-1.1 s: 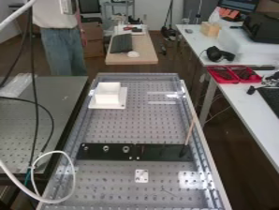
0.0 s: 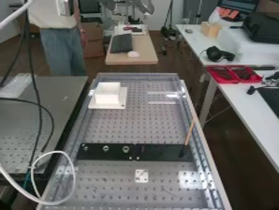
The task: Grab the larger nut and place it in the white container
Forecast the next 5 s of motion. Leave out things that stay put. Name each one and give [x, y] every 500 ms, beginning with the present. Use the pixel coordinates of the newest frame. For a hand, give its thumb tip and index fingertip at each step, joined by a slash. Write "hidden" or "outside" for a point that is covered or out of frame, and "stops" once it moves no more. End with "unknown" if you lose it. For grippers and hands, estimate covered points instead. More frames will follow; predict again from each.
five-fingered robot hand: outside [140, 21]/[166, 18] [123, 77]/[145, 78] [111, 100]/[124, 110] [99, 123]/[102, 142] [99, 131]/[104, 146] [100, 140]/[106, 150] [101, 144]/[107, 153] [101, 146]/[107, 154] stops

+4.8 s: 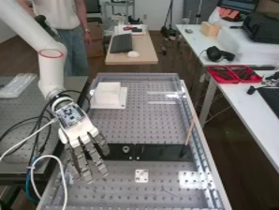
five-fingered robot hand: [102, 147]/[106, 155] [102, 147]/[106, 153] [102, 147]/[107, 154] [104, 144]/[108, 150] [120, 114]/[125, 116] [125, 96]/[131, 96] [120, 90]/[127, 89] [116, 85]/[123, 83] [123, 65]/[133, 62] [132, 49]/[148, 50] [137, 38]/[155, 40]

